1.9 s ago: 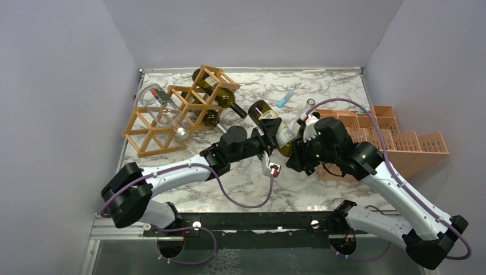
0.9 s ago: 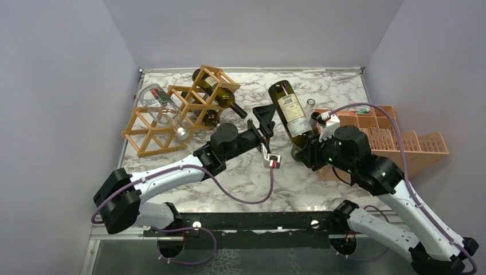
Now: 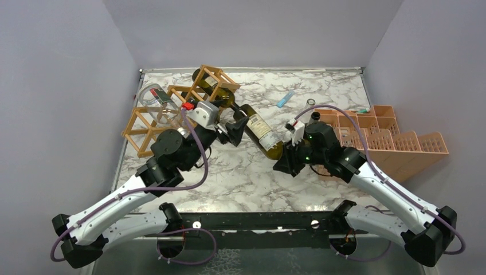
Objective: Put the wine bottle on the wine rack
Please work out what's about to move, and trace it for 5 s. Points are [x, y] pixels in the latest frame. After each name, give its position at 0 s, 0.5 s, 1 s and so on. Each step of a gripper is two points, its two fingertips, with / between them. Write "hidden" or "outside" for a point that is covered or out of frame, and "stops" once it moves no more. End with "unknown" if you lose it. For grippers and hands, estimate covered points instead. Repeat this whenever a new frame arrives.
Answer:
green wine bottle with white label: [263, 135] [244, 139] [226, 142] [215, 136] [206, 130] [197, 122] [193, 120] [191, 118] stops
robot's left gripper: [223, 101]/[248, 116] [187, 112]/[214, 122] [176, 114]/[202, 123] [175, 115]/[202, 124] [174, 116]/[201, 124] [174, 117]/[201, 125] [172, 118]/[198, 126] [172, 119]/[198, 126] [170, 121]/[196, 128] [170, 124]/[195, 131] [187, 130]/[211, 140]
robot's right gripper: [274, 167]/[278, 163] [255, 173]/[259, 169] [240, 170]/[244, 167] [229, 165]/[233, 162] [219, 159]/[223, 156] [209, 151]/[214, 148] [203, 146]/[209, 143] [195, 137]/[205, 132] [195, 135]/[206, 128] [210, 127]/[223, 118] [282, 105]/[302, 100]

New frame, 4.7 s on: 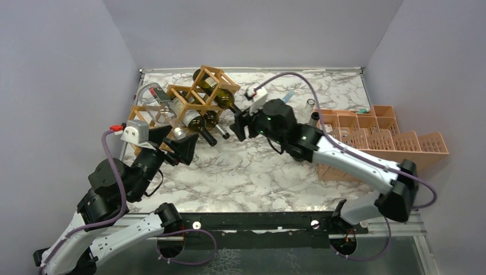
green wine bottle with brown label: [305, 141] [305, 141] [305, 141] [304, 141] [297, 146] [286, 155] [274, 166] [268, 166] [265, 162] [269, 146] [272, 132]
robot's left gripper: [172, 126]/[198, 133] [195, 132]/[218, 144] [219, 135]/[239, 149] [217, 135]/[237, 149] [223, 134]/[243, 148] [248, 145]/[264, 160] [260, 156]/[271, 174] [269, 158]/[277, 177] [268, 153]/[275, 172] [278, 134]/[279, 153] [285, 123]/[281, 136]
robot's right gripper: [231, 125]/[246, 115] [299, 108]/[320, 105] [304, 119]/[324, 118] [306, 120]/[320, 120] [304, 120]/[312, 119] [287, 133]/[293, 129] [274, 143]/[279, 139] [268, 144]/[272, 139] [273, 149]/[282, 139] [290, 153]/[302, 143] [286, 161]/[297, 155]

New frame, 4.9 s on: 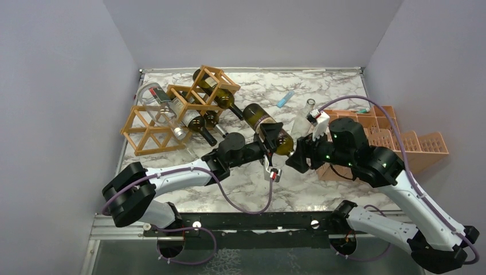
green wine bottle with brown label: [271, 132] [273, 130] [276, 126] [281, 119] [284, 111] [267, 117] [248, 134] [214, 175] [191, 176] [182, 169] [175, 163]
robot's left gripper: [283, 125]/[280, 138] [292, 125]/[285, 135] [291, 126]/[283, 135] [289, 123]/[283, 135] [257, 113]/[270, 137] [221, 102]/[246, 127] [210, 97]/[237, 116] [202, 82]/[231, 102] [184, 98]/[214, 111] [172, 104]/[202, 116] [166, 108]/[195, 120]
robot's right gripper: [287, 161]/[299, 154] [286, 162]/[293, 159] [285, 162]/[291, 160] [287, 153]/[293, 151] [287, 146]/[293, 143] [275, 151]/[280, 148] [261, 167]/[264, 162] [237, 202]/[238, 195] [213, 202]/[216, 196] [197, 194]/[201, 190] [188, 190]/[193, 186]

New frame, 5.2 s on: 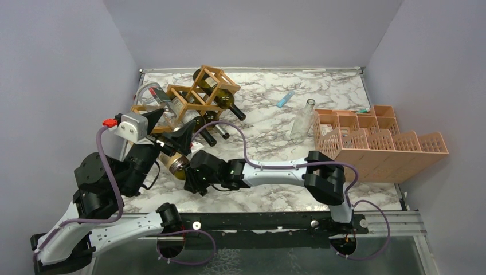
green wine bottle with brown label: [172, 160] [167, 155] [162, 150] [160, 147] [158, 145] [157, 143] [155, 141] stops
robot's right gripper: [186, 187]/[191, 184] [180, 179]/[186, 176] [179, 176]/[186, 172] [173, 170]/[180, 166] [173, 167]/[179, 164] [170, 165]/[176, 161] [165, 161]/[173, 157] [162, 154]/[171, 150] [161, 151]/[169, 148] [161, 155]/[172, 149] [206, 157]/[218, 150]

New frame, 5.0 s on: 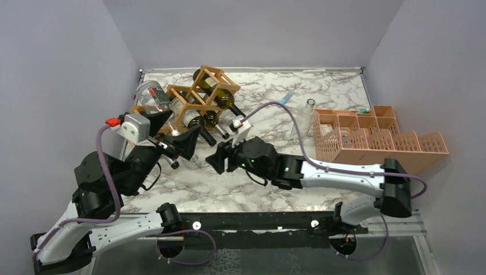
slim clear glass bottle: [302, 123] [302, 123] [302, 123] [302, 123] [302, 124] [297, 132] [287, 150] [280, 166] [279, 172] [279, 169] [285, 157]
robot's left gripper: [174, 110]/[202, 125] [204, 132]/[227, 148] [220, 136]/[242, 151] [222, 140]/[243, 154] [226, 144]/[246, 159] [236, 145]/[255, 159] [257, 154]/[272, 170] [272, 164]/[281, 184] [276, 176]/[279, 190] [272, 165]/[276, 180] [276, 142]/[278, 156]
robot's right gripper: [207, 157]/[219, 149] [260, 135]/[279, 132] [294, 117]/[314, 118] [301, 106]/[321, 108] [304, 103]/[314, 103] [302, 109]/[309, 108] [291, 126]/[297, 124] [282, 146]/[286, 142] [280, 156]/[282, 150] [279, 157]/[284, 143] [289, 145]/[299, 133]

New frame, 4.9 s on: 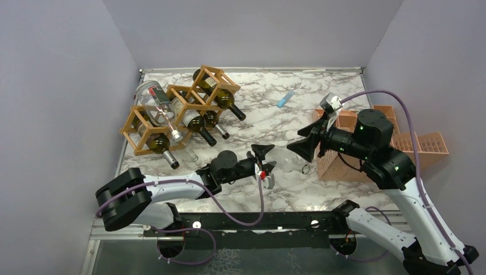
slim clear glass bottle: [286, 160] [284, 137] [285, 135] [286, 136] [286, 136] [280, 133] [273, 120] [247, 103] [217, 86] [199, 82] [192, 85]
robot's left gripper: [275, 147]/[277, 161] [283, 130]/[281, 139] [286, 127]/[282, 136] [287, 127]/[283, 137] [288, 126]/[283, 140] [285, 121]/[281, 141] [264, 110]/[274, 134] [223, 80]/[253, 96] [188, 79]/[222, 90] [176, 86]/[209, 94] [174, 92]/[207, 99]
robot's right gripper: [288, 145]/[297, 132] [293, 151]/[306, 141] [290, 154]/[303, 145] [290, 154]/[301, 148] [291, 152]/[302, 147] [289, 147]/[299, 142] [281, 135]/[290, 130] [256, 119]/[266, 116] [226, 101]/[235, 96] [204, 94]/[214, 91] [200, 98]/[210, 95]

